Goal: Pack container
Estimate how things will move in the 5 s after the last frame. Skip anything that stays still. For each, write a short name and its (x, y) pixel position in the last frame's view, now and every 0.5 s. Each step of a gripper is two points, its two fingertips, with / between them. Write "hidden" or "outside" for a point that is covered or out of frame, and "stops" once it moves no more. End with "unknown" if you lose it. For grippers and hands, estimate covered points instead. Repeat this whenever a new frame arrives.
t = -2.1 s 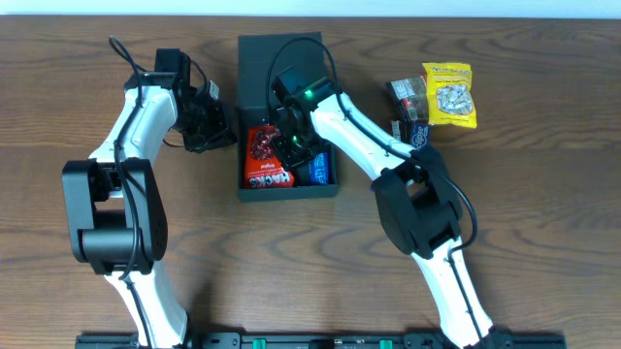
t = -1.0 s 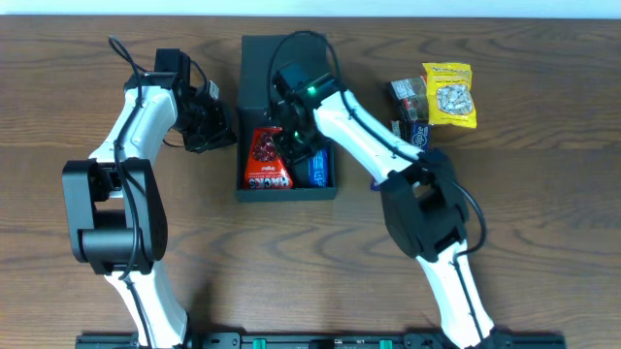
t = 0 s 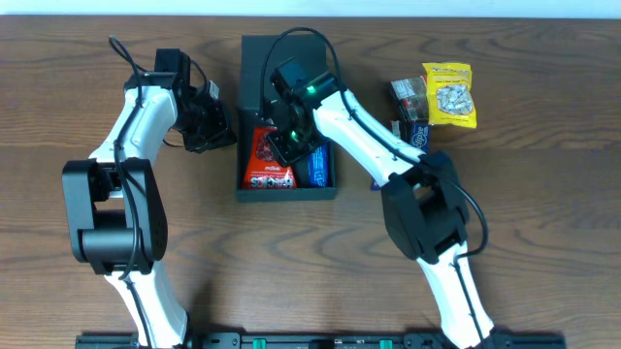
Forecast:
dark box with hinged lid: (285, 118) (285, 118) (285, 118) (285, 118) (285, 118) (285, 118) (290, 117) (299, 116) stops
bright blue snack pack: (317, 151) (317, 151) (317, 151) (317, 151) (317, 151) (317, 151) (322, 150) (331, 149) stops
robot's left gripper: (235, 140)/(236, 140) (235, 140)/(236, 140) (235, 140)/(236, 140) (235, 140)/(236, 139) (235, 139)/(236, 139) (235, 139)/(236, 139) (235, 138)/(236, 137) (219, 141)/(252, 124) (197, 146)/(227, 124) stops
robot's right gripper: (279, 164)/(279, 164) (278, 163)/(278, 163) (290, 147)/(290, 147) (284, 145)/(284, 145) (270, 147)/(270, 147) (267, 144)/(267, 144) (362, 83)/(385, 79) (383, 129)/(405, 126) (385, 147)/(406, 145) (384, 139)/(407, 136) (392, 138)/(415, 136)

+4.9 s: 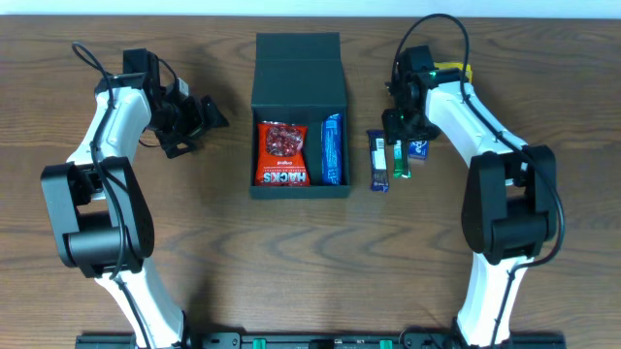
green snack bar: (400, 149) (400, 150) (400, 150) (400, 147) (400, 131) (347, 122) (315, 140) (308, 151) (312, 154) stops
robot's right gripper: (390, 138)/(413, 135) (389, 135)/(411, 133) (389, 144)/(407, 142) (393, 144)/(403, 143) (394, 130)/(402, 130) (344, 104)/(351, 104) (297, 133)/(303, 133) (305, 144)/(311, 144) (303, 141)/(322, 142) (340, 112)/(366, 113) (381, 139)/(406, 142)

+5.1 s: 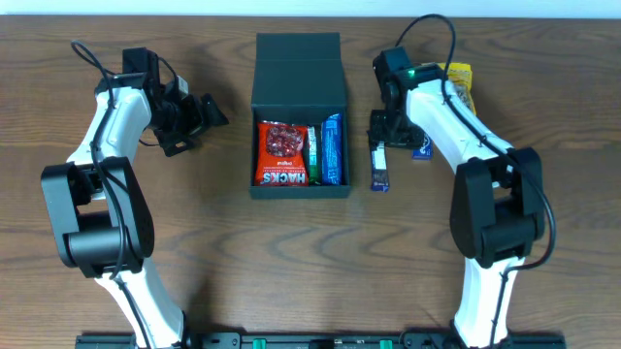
yellow candy bag: (450, 95) (450, 95) (450, 95) (450, 95) (453, 92) (419, 85) (376, 78) (307, 120) (288, 138) (279, 142) (278, 146)
robot's left gripper: (194, 144)/(226, 122) (194, 144)/(226, 122) (194, 144)/(226, 122) (194, 144)/(226, 122) (194, 144)/(226, 122) (194, 145)/(226, 123) (193, 143)/(226, 121) (190, 129)/(224, 110) (174, 128)/(206, 106) stops
robot's right gripper: (377, 144)/(403, 146) (371, 146)/(398, 146) (414, 96)/(446, 99) (447, 83)/(479, 89) (445, 92)/(461, 95) (458, 83)/(460, 84) (393, 65)/(395, 65) (302, 127)/(303, 127) (289, 140)/(290, 141) (278, 144)/(279, 144) (270, 142)/(289, 147)

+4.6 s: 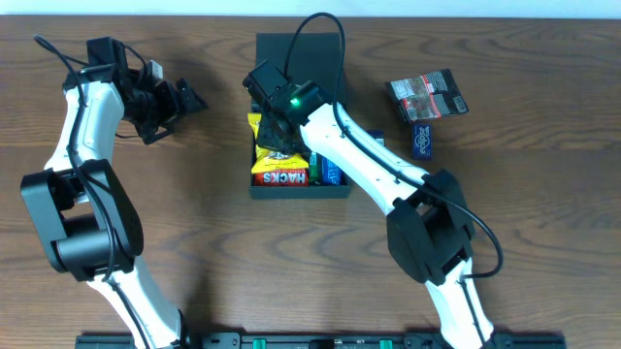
yellow candy bag: (278, 142) (278, 147) (278, 150) (278, 150) (279, 152) (282, 152) (284, 151) (287, 150) (289, 149) (288, 148) (281, 148)
robot's right gripper: (279, 144)/(280, 145) (260, 141)/(299, 149) (293, 112)/(293, 112) (277, 160)/(277, 160) (278, 166)/(278, 166) (280, 171)/(280, 171) (284, 148)/(284, 148) (287, 133)/(287, 133) (303, 125)/(303, 125) (311, 152)/(311, 152) (298, 154)/(298, 154)

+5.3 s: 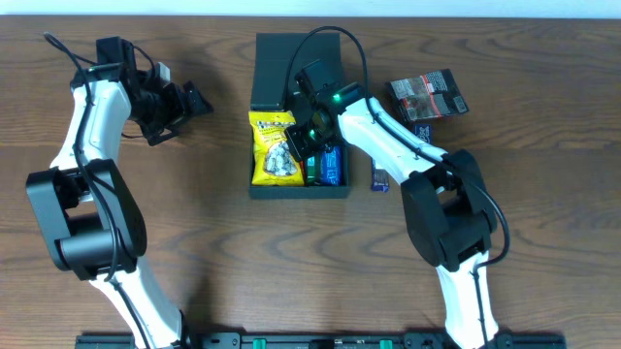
robot's right gripper: (291, 154)/(291, 154) (290, 142)/(290, 142) (281, 138)/(281, 138) (280, 142)/(280, 142) (281, 132)/(281, 132) (293, 112)/(293, 112) (415, 81)/(416, 81) (439, 106)/(439, 106) (435, 115)/(439, 120) (435, 105)/(446, 120) (431, 110)/(435, 116)

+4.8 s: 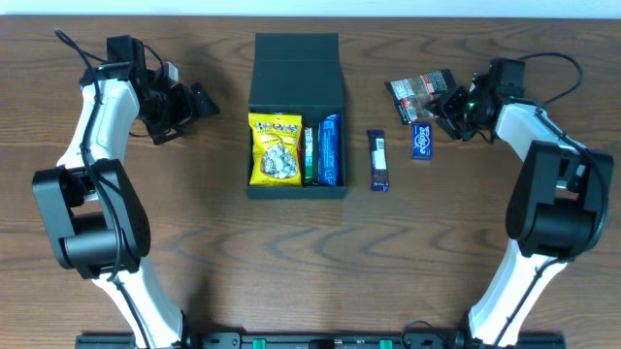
black packet with red stripe: (427, 96) (424, 90) (425, 79) (429, 41) (344, 66) (296, 107) (300, 118) (306, 131) (305, 140) (312, 144) (322, 145)
robot's right gripper: (428, 104)/(438, 119) (434, 113)/(434, 113) (442, 82)/(442, 82) (434, 34)/(434, 34) (350, 60)/(350, 60) (308, 101)/(308, 101) (297, 111)/(297, 111) (304, 134)/(304, 134) (304, 129)/(304, 129) (283, 127)/(283, 127) (294, 123)/(294, 123)

